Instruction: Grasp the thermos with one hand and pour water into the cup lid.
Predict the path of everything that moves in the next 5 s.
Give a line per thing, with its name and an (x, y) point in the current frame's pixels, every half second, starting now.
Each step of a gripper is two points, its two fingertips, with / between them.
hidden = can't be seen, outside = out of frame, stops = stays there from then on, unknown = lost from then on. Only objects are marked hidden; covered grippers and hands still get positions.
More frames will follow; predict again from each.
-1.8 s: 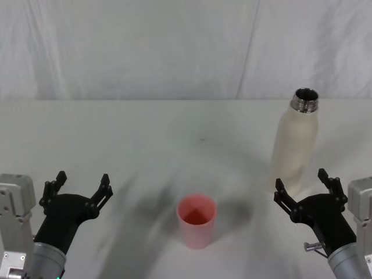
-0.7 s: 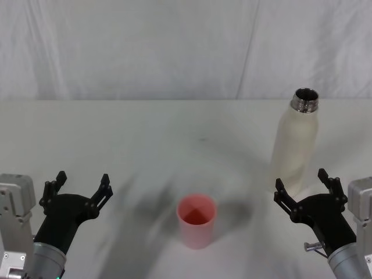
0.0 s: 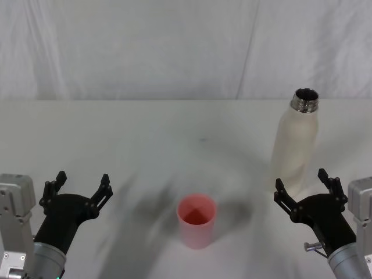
robot's right gripper: (278, 177)/(319, 169) (278, 177)/(319, 169) (278, 177)/(319, 169) (278, 177)/(319, 169) (280, 176)/(319, 169) (284, 166)/(322, 161) (281, 160)/(318, 153) (278, 157)/(315, 150) (276, 158)/(312, 152) (277, 155)/(312, 150) (274, 150)/(308, 145)

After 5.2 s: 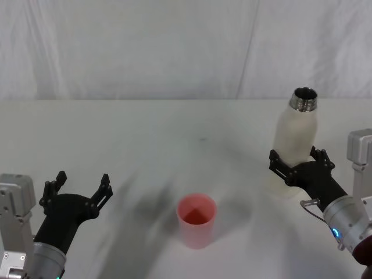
cream thermos bottle: (294, 144) (289, 144) (290, 144) (290, 144) (290, 144) (292, 134) (300, 125) (294, 136) (280, 152) (274, 159) (273, 166)
robot's right gripper: (271, 149)/(305, 144) (267, 148)/(301, 142) (267, 148)/(301, 142) (268, 148)/(300, 142) (268, 147)/(300, 142) (269, 141)/(302, 132) (281, 138)/(317, 122) (279, 150)/(314, 126) (268, 167)/(300, 138) (265, 173)/(294, 143) (265, 179)/(290, 147)

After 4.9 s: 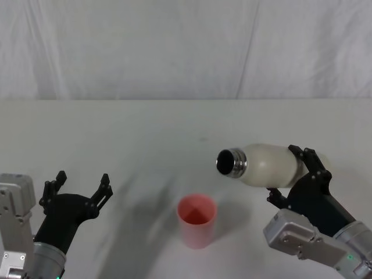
cream thermos bottle: (273, 166) (274, 170) (273, 172) (271, 169) (268, 168) (264, 170) stops
robot's right gripper: (265, 178)/(291, 146) (268, 182)/(291, 150) (265, 181)/(286, 150) (264, 179)/(284, 148) (260, 176)/(278, 145) (257, 179)/(271, 148) (256, 180)/(268, 150) (257, 178)/(268, 148) (257, 178)/(269, 148) (258, 180)/(270, 150) (259, 180)/(271, 150)

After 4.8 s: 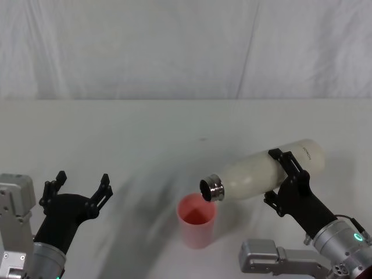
cream thermos bottle: (264, 171) (263, 170) (264, 170) (264, 169) (263, 169) (263, 170) (262, 169) (274, 155) (289, 144) (305, 141) (308, 142)
robot's right gripper: (259, 180)/(271, 150) (259, 180)/(270, 150) (259, 180)/(270, 150) (259, 179)/(270, 149) (258, 179)/(269, 149) (257, 181)/(269, 151) (254, 180)/(271, 148) (258, 169)/(287, 139) (273, 156)/(308, 135) (282, 150)/(317, 135) (285, 150)/(320, 139)

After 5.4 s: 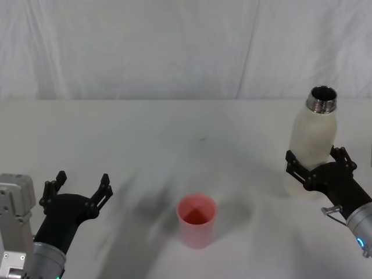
cream thermos bottle: (311, 144) (306, 141) (298, 138) (292, 136) (289, 135) (287, 136) stops
robot's right gripper: (289, 150)/(323, 141) (285, 146)/(319, 139) (276, 143)/(309, 136) (271, 141)/(304, 134) (268, 140)/(301, 133) (267, 141)/(299, 134) (266, 142)/(298, 135) (266, 143)/(299, 136) (266, 143)/(299, 135) (265, 142)/(299, 135) (265, 147)/(298, 139)

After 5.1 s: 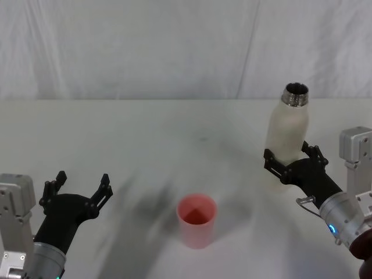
robot's right gripper: (266, 148)/(299, 140) (270, 152)/(303, 145) (280, 155)/(314, 147) (287, 155)/(324, 146) (275, 163)/(313, 152) (264, 167)/(302, 155) stops

